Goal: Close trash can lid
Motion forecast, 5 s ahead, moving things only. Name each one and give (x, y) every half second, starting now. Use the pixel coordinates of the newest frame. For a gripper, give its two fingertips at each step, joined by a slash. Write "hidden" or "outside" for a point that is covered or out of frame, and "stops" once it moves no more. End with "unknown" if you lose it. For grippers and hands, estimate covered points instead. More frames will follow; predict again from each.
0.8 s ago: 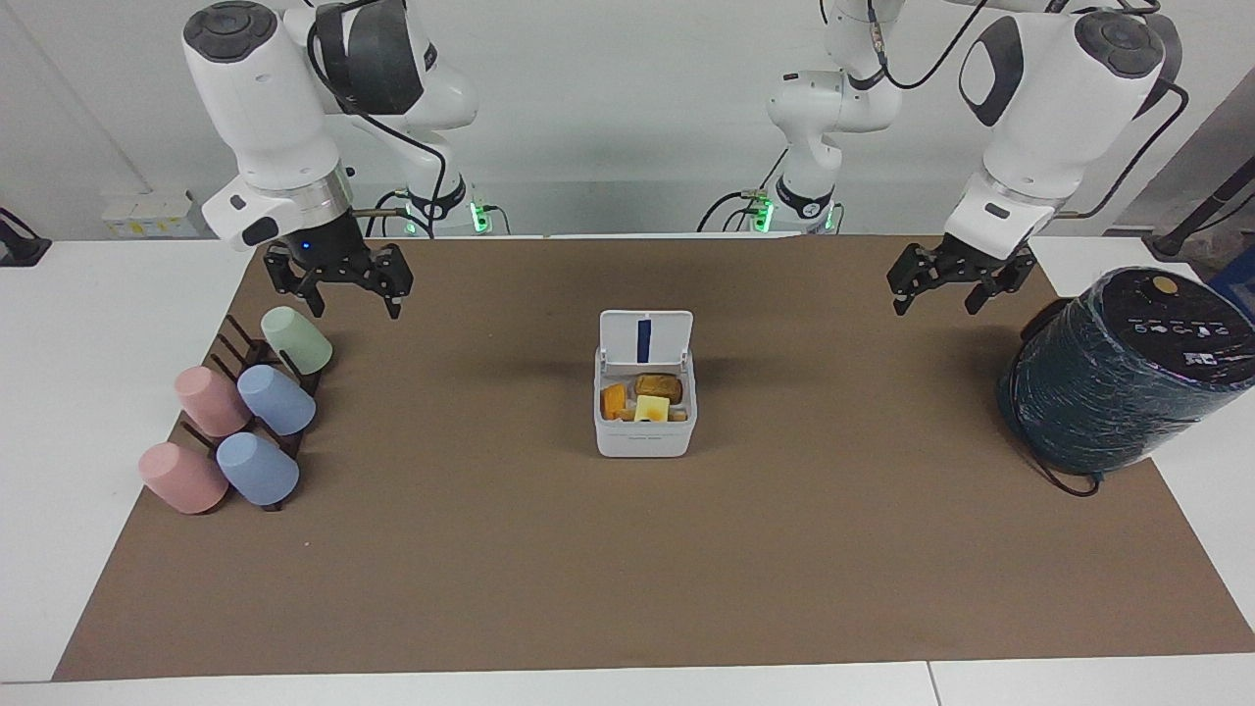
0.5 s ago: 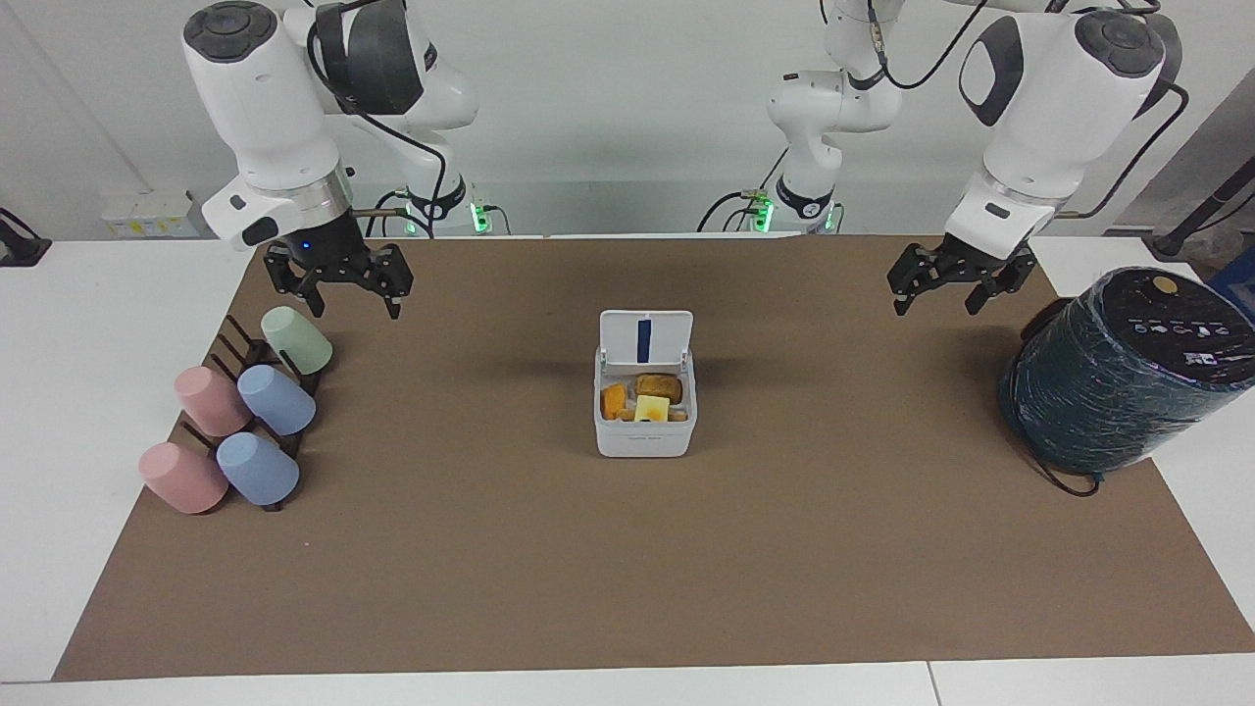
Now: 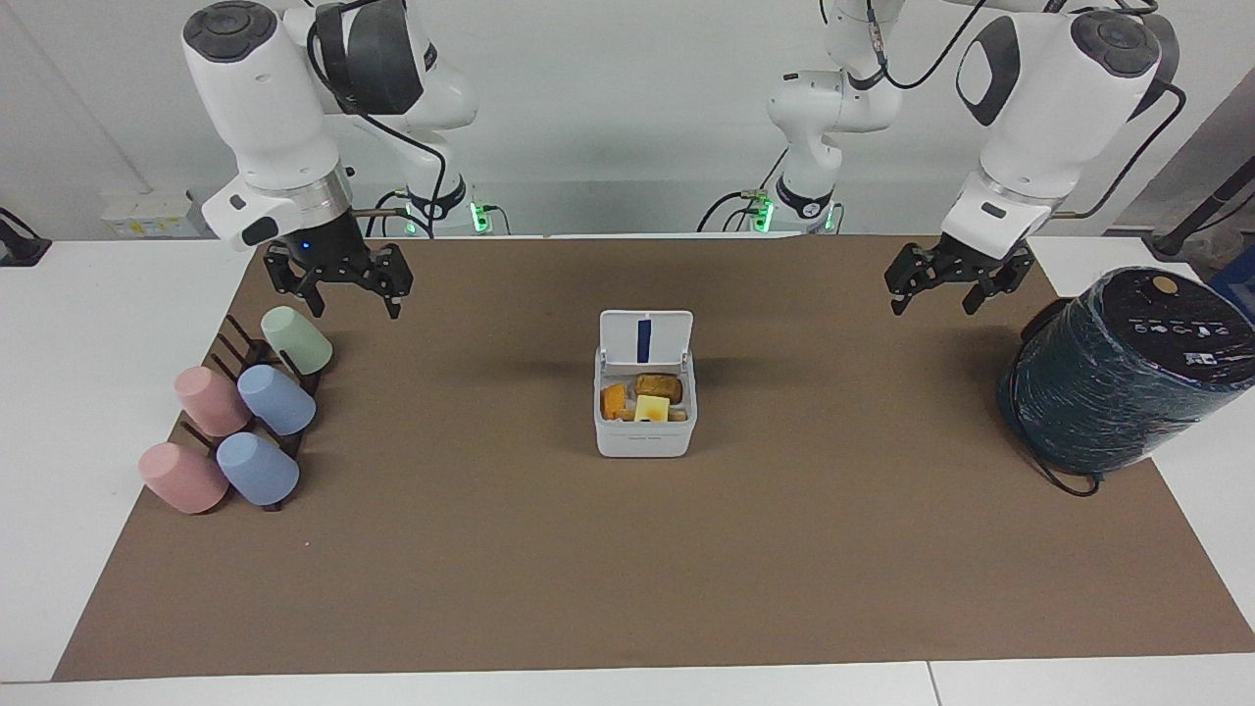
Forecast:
white trash can lid: (645, 337) (645, 337) (645, 337) (645, 337) (645, 337) (645, 340) (645, 350) (645, 365) (645, 378) stops
right gripper: (896, 314)/(969, 312) (875, 310)/(946, 312) (854, 304)/(864, 306) (779, 300)/(785, 301) (718, 298)/(723, 298) (682, 312)/(687, 312) (660, 345)/(666, 345) (653, 370)/(659, 370) (649, 388)/(655, 388) (647, 396)/(653, 396) (647, 398)/(653, 398)

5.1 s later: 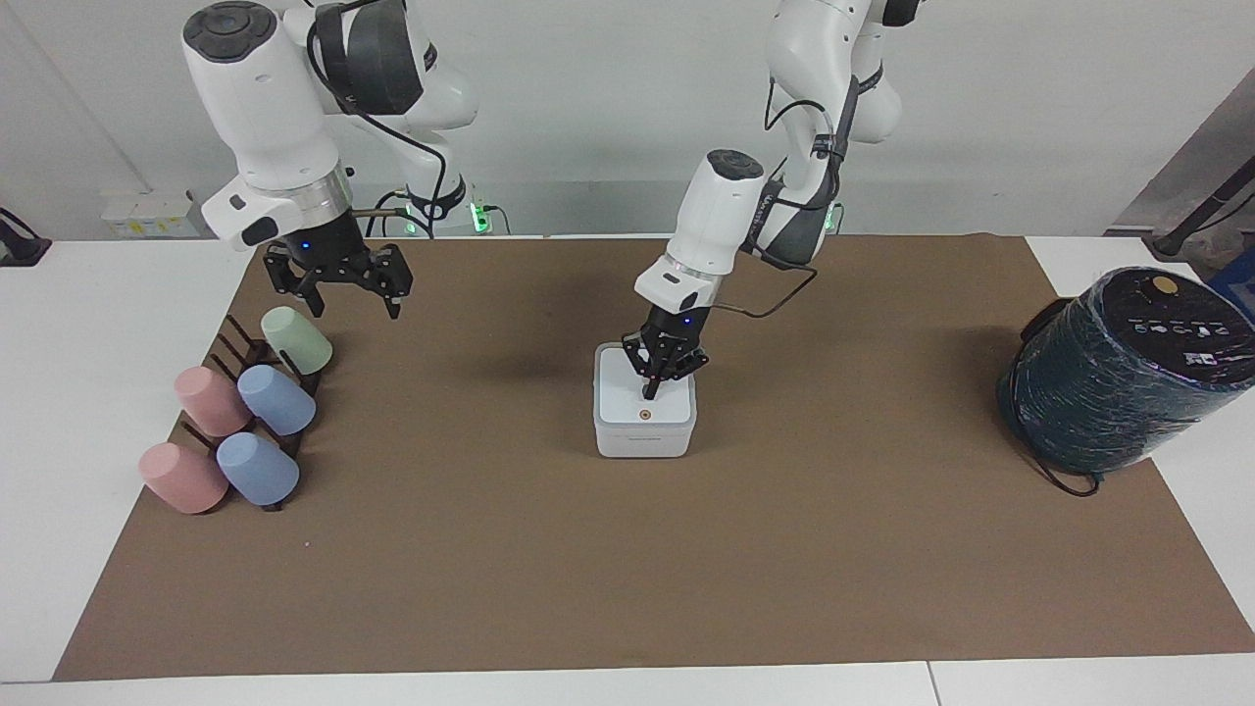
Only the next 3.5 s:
right gripper: (647, 398)/(653, 398) (657, 394)/(663, 394) (727, 387)/(733, 387) (838, 377)/(844, 379) (924, 331)/(932, 333) (912, 316)/(963, 323) (902, 311)/(977, 320) (902, 312)/(977, 320)

